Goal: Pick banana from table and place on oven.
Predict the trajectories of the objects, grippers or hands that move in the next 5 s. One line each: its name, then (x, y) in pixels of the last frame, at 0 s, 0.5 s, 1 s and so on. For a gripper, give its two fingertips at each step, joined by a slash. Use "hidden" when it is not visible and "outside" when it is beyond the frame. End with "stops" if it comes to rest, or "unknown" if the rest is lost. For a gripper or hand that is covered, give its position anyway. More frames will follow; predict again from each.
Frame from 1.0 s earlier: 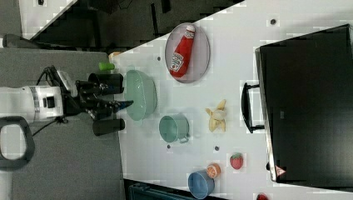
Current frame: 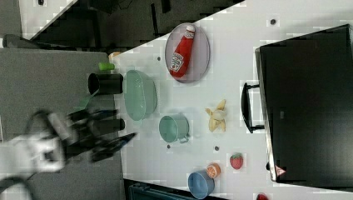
peeled toy banana: (217, 116) (217, 116) (217, 116) (217, 114) (217, 113) (196, 114) (154, 116) (112, 119) (183, 112) (234, 125) (285, 139)
black robot gripper: (136, 134)/(118, 112) (179, 127)/(164, 108) (208, 123)/(194, 106) (214, 121)/(202, 108) (220, 120)/(210, 110) (202, 120)/(192, 113) (162, 123)/(150, 115) (121, 125)/(108, 118) (190, 118)/(176, 109) (233, 127)/(214, 112) (276, 136)/(251, 115)

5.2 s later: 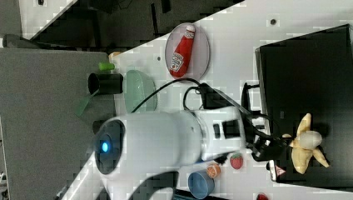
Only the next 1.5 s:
black robot gripper: (293, 139)/(266, 117) (212, 139)/(191, 116) (142, 142)/(125, 119) (93, 149)/(79, 127)

